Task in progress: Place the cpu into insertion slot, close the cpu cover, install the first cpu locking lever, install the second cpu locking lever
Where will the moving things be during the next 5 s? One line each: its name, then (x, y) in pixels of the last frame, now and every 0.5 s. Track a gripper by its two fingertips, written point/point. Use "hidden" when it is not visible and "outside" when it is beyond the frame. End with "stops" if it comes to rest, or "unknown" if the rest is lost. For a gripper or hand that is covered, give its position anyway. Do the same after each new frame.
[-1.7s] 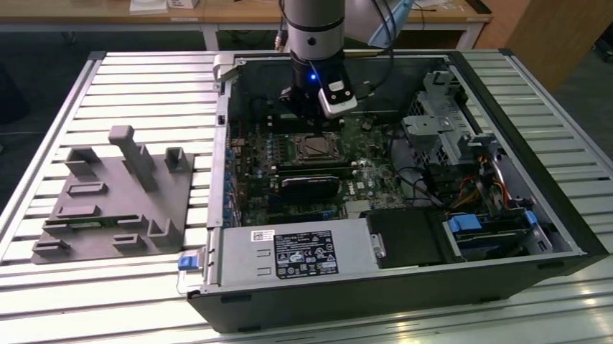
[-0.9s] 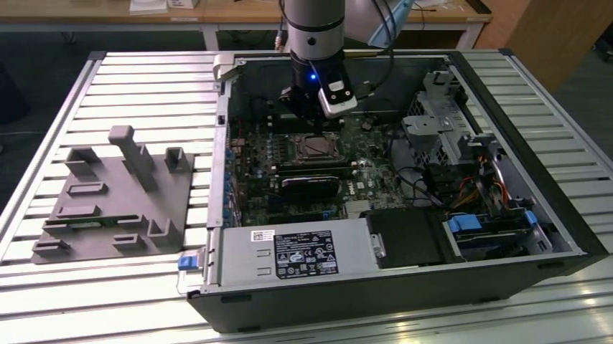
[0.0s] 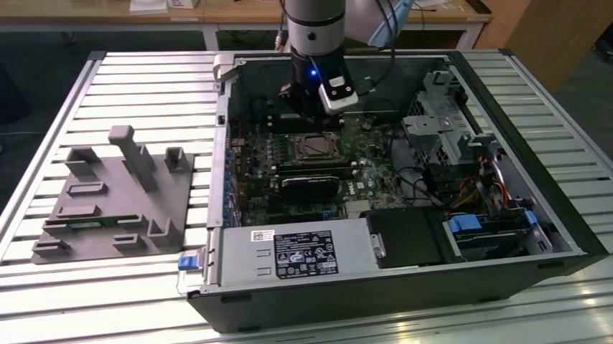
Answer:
gripper: (320, 135)/(320, 135) (320, 134)/(320, 134) (320, 135)/(320, 135) (319, 138)/(319, 138) (320, 142)/(320, 142) (321, 147)/(321, 147) (321, 150)/(321, 150) (321, 152)/(320, 152) stops

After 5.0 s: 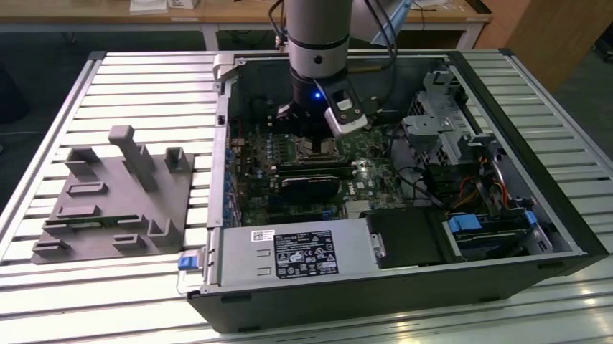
gripper: (318, 154)/(317, 154) (312, 157)/(312, 157) (309, 160)/(308, 160) (308, 160)/(308, 160) (308, 161)/(308, 161) (308, 162)/(308, 162) stops

